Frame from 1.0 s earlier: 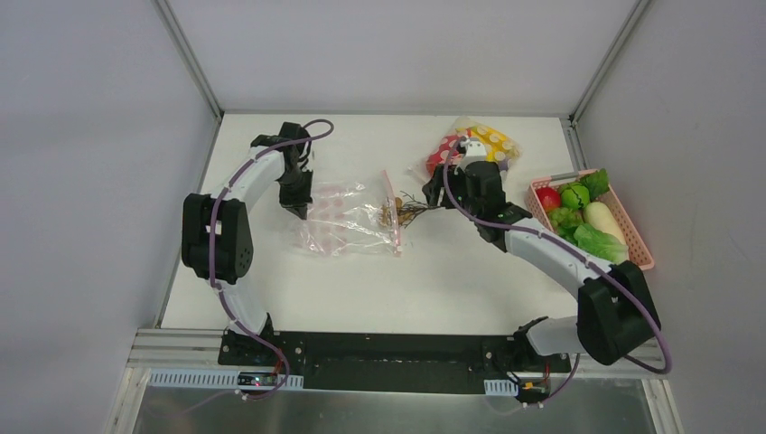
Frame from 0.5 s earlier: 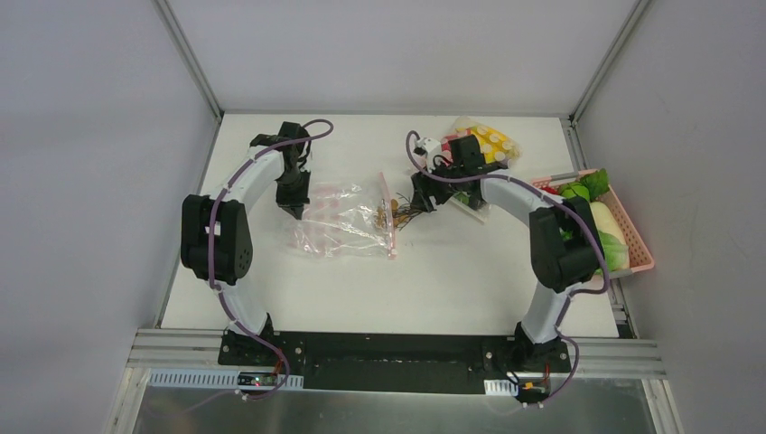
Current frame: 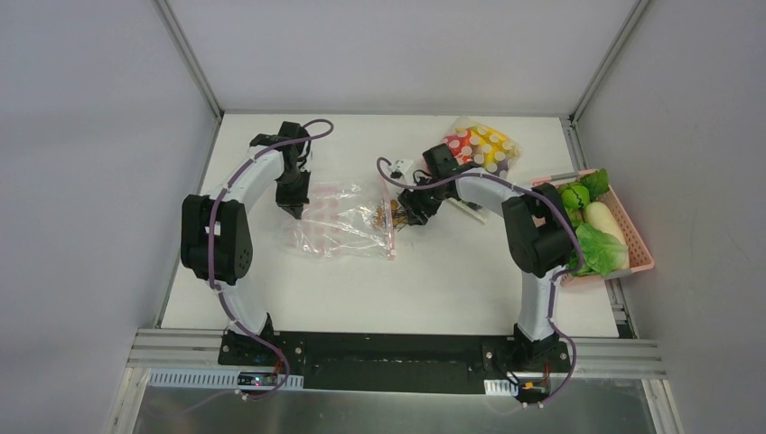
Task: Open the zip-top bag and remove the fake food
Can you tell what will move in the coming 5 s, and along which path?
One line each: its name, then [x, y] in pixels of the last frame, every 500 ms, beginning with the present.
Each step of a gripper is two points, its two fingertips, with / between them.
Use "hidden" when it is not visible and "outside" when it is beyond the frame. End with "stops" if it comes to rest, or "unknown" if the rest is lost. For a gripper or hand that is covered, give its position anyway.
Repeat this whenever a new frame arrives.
clear zip-top bag with pink dots: [342, 219] [339, 223] [335, 227] [327, 228] stops
bunch of small brown fake fruit on twigs: [396, 215] [401, 213] [409, 212] [451, 190] hidden hidden hidden [594, 210] stops
robot's left gripper: [300, 216]/[300, 216] [299, 215]/[300, 215] [296, 215]/[296, 215] [287, 215]/[288, 215] [272, 202]/[287, 203] [258, 195]/[281, 195] [255, 194]/[280, 194] [237, 194]/[272, 190] [188, 244]/[230, 227] [205, 244]/[245, 228] [206, 242]/[246, 226]
robot's right gripper: [410, 223]/[418, 210] [419, 223]/[419, 223] [423, 225]/[423, 225] [445, 209]/[445, 209] [546, 194]/[546, 194] [578, 205]/[580, 208] [579, 185]/[595, 214] [623, 185]/[642, 224] [612, 215]/[637, 250] [591, 214]/[622, 242] [588, 213]/[619, 240]

